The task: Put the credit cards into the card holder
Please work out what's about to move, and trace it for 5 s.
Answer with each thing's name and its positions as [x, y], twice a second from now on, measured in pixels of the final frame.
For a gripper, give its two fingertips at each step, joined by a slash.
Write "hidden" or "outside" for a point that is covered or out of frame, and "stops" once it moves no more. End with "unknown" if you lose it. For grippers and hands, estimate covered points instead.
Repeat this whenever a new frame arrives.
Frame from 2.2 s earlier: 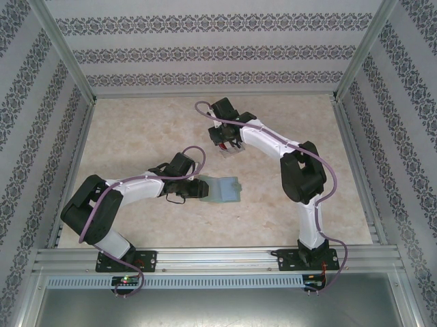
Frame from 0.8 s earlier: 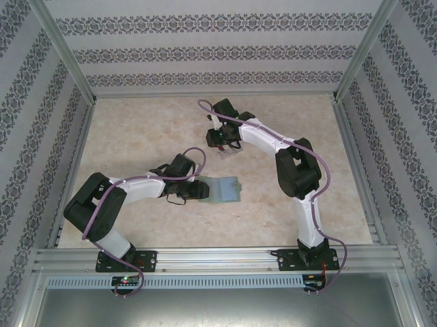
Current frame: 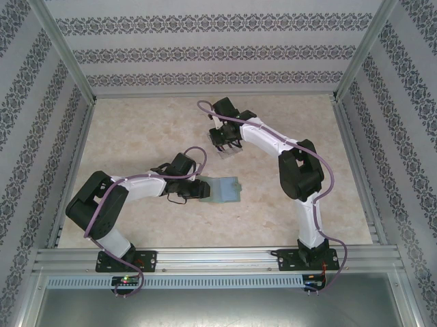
robot's right gripper: [216, 140]/[219, 139] [220, 138]/[226, 136] [218, 139]/[226, 136] [211, 138]/[222, 134] [214, 140]/[225, 135] [220, 137]/[228, 132] [222, 136]/[225, 134] [221, 135]/[222, 134] [221, 135]/[222, 135] [220, 135]/[221, 135] [218, 133]/[219, 133]

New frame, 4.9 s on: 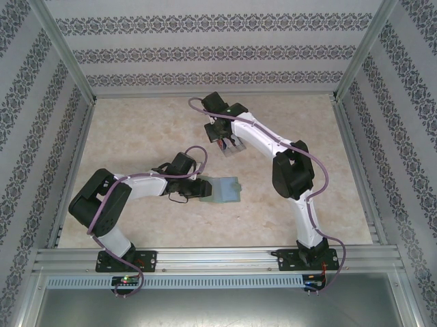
clear plastic card tray: [229, 142] [229, 142] [229, 142] [229, 142] [229, 142] [233, 140] [236, 139] stops
robot's right gripper: [217, 133]/[218, 133] [221, 132]/[224, 130] [217, 139]/[227, 134] [214, 140]/[227, 132] [224, 139]/[236, 132] [226, 136]/[236, 131] [228, 133]/[229, 132] [225, 130]/[226, 130] [229, 127]/[230, 127] stops

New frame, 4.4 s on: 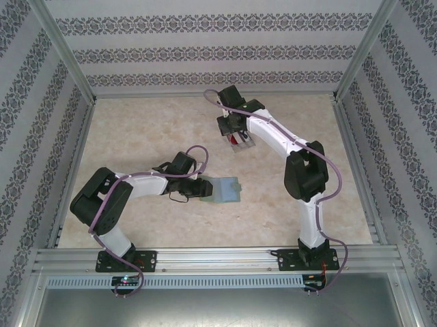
robot's right gripper: [228, 126]/[228, 126] [229, 125]/[230, 125] [231, 128]/[231, 128] [228, 131]/[230, 130] [229, 131]/[235, 128] [221, 136]/[233, 130] [229, 138]/[239, 132] [230, 137]/[238, 132] [231, 133]/[240, 128] [228, 135]/[238, 129] [232, 135]/[244, 129]

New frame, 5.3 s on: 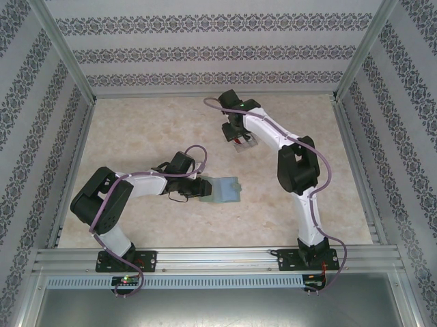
clear plastic card tray: [241, 138] [242, 137] [242, 137] [242, 137] [243, 136] [246, 135] [248, 133] [248, 133] [248, 133] [253, 131] [256, 130]
robot's right gripper: [232, 135]/[244, 130] [234, 135]/[245, 130] [237, 129]/[249, 126] [237, 134]/[250, 130] [239, 133]/[251, 129] [247, 128]/[259, 123] [248, 130]/[260, 128] [245, 132]/[257, 130] [245, 130]/[257, 125] [252, 125]/[260, 121] [256, 126]/[262, 122]

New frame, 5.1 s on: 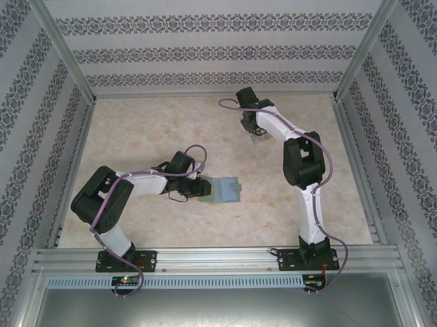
clear plastic card tray: [257, 129] [259, 129] [261, 128] [262, 127] stops
orange credit card: hidden hidden hidden hidden hidden [242, 166] [230, 184] [224, 189] [221, 190] stops
robot's left gripper: [205, 194]/[211, 193] [205, 194]/[211, 193] [205, 194]/[211, 193] [205, 194]/[211, 193] [205, 194]/[211, 193] [203, 194]/[209, 194] [198, 194]/[207, 194] [195, 190]/[203, 190] [195, 194]/[196, 194] stops
robot's right gripper: [257, 125]/[262, 122] [259, 124]/[265, 121] [261, 123]/[264, 121] [263, 121]/[263, 121] [261, 118]/[261, 117] [249, 150]/[249, 150] [232, 183]/[232, 183] [228, 188]/[229, 188] stops

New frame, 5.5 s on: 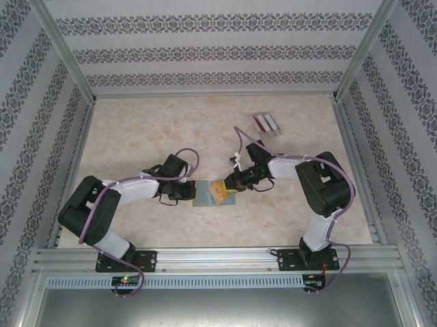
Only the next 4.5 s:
orange credit card: [218, 192] [213, 192] [210, 191] [206, 191] stops
robot's left gripper: [194, 195]/[194, 195] [194, 196]/[195, 196] [195, 195]/[195, 195] [196, 195]/[196, 195] [195, 195]/[197, 195] [188, 186]/[194, 186] [189, 196]/[194, 195] [189, 195]/[193, 195] [173, 183]/[181, 180] [178, 179]/[187, 177]
robot's right gripper: [223, 189]/[223, 189] [218, 189]/[219, 189] [216, 189]/[216, 189] [208, 191]/[210, 192] [209, 188]/[216, 189] [219, 188]/[229, 188] [217, 195]/[227, 195] [202, 196]/[211, 196] [188, 197]/[196, 195] [215, 188]/[225, 187]

